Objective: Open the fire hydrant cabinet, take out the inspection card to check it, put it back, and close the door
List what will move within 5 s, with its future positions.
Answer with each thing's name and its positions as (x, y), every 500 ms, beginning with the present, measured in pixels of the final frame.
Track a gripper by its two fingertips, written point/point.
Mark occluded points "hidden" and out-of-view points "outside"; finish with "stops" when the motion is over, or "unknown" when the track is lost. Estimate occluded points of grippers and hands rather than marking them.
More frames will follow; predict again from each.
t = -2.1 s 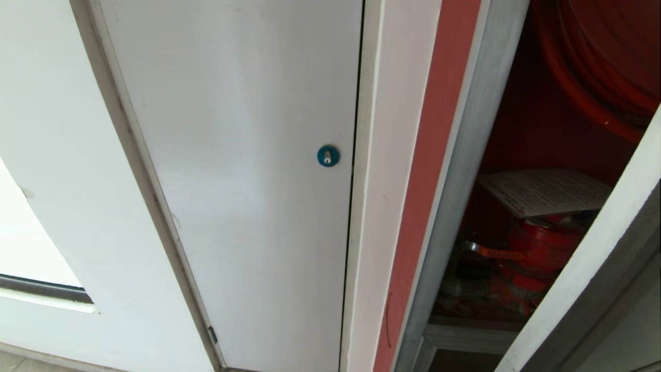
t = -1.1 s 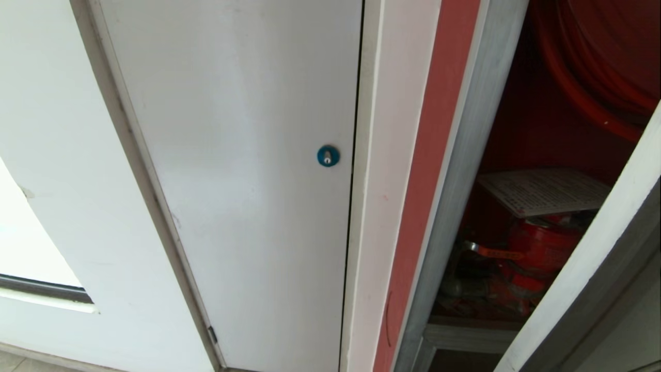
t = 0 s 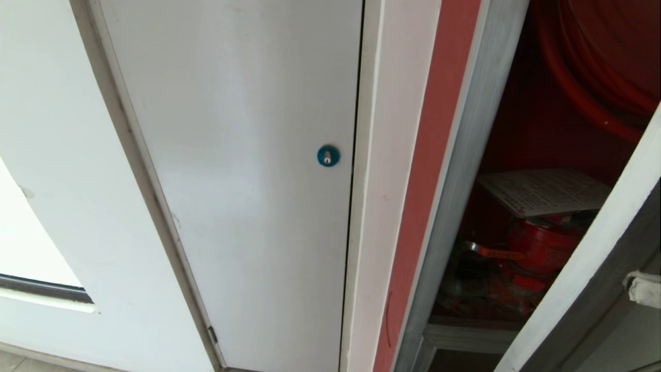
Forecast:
metal-framed glass cabinet door: (615, 289) (600, 240) (581, 201) (569, 189) (564, 186) stops
robot's right gripper: (634, 277)/(633, 276) (578, 234)/(577, 233) (523, 210)/(523, 210) (490, 195)/(491, 195) (494, 177)/(495, 177) (498, 176)/(498, 176) (505, 173)/(506, 172) (545, 170)/(546, 170) (596, 138)/(597, 138) (610, 76)/(610, 76) (591, 44)/(591, 44)

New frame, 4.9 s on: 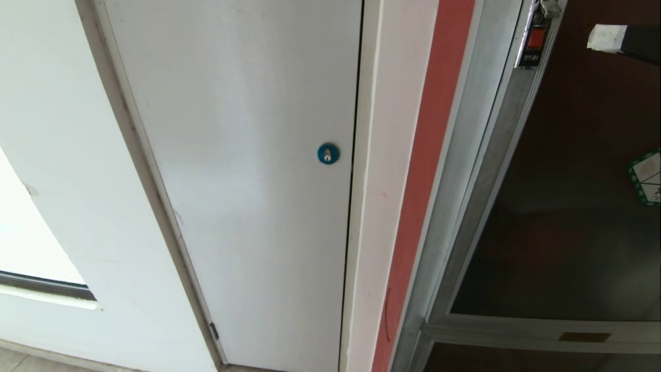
robot's right gripper: (596, 40)/(596, 41) (577, 62)/(578, 62) (533, 117)/(534, 117) (513, 104)/(515, 104) (517, 98)/(518, 98) (516, 101)/(517, 101) (513, 106)/(514, 107) (521, 116)/(522, 116) (543, 122)/(544, 122) (567, 86)/(568, 86) (571, 33)/(572, 33)

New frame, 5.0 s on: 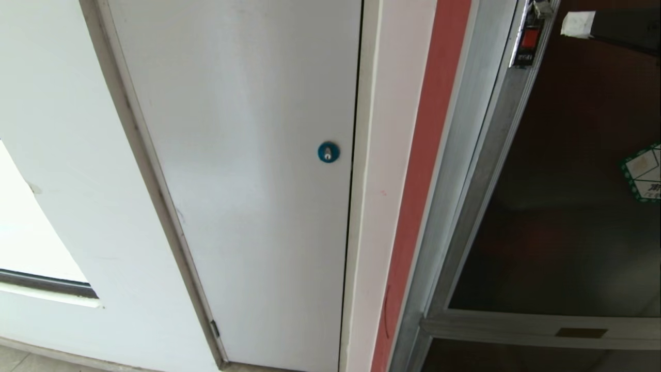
robot's right gripper: (571, 33)/(572, 33) outside outside (541, 13)/(542, 13) (535, 37)/(536, 37) (525, 48)/(527, 48) (515, 59)/(516, 59) (512, 71)/(514, 72) (511, 78)/(512, 78) (512, 84)/(513, 84) (529, 83)/(530, 83)

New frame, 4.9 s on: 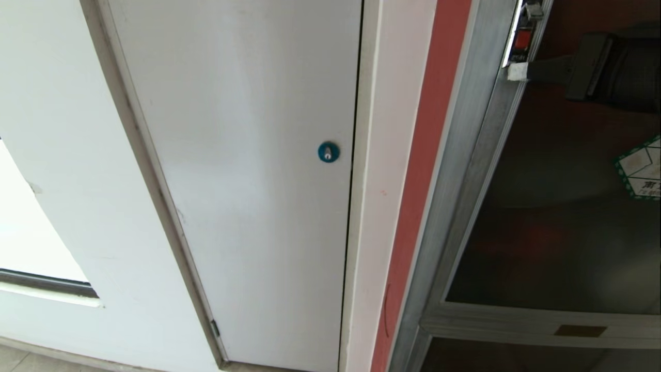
robot's right gripper: (523, 79)/(524, 79) (541, 109)/(543, 109) (519, 170)/(520, 170) (479, 219)/(480, 219) (473, 215)/(474, 214) (474, 206)/(475, 206) (483, 202)/(484, 202) (503, 194)/(504, 194) (534, 124)/(535, 124) (574, 53)/(575, 54) outside

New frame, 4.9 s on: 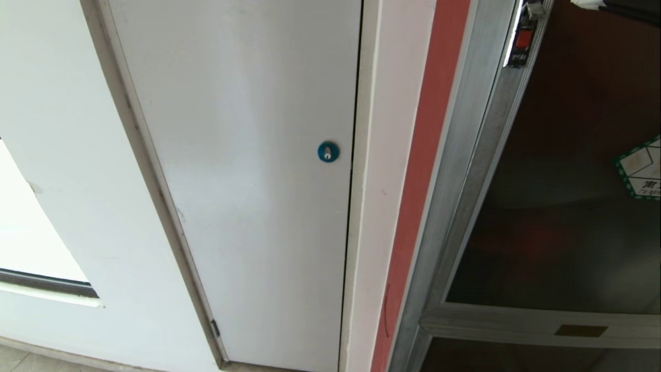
robot's right gripper: (581, 2)/(582, 2) (551, 1)/(552, 2) (546, 20)/(547, 20) (534, 40)/(535, 40) (527, 46)/(528, 47) (524, 45)/(525, 45) (560, 35)/(561, 35) outside outside outside outside

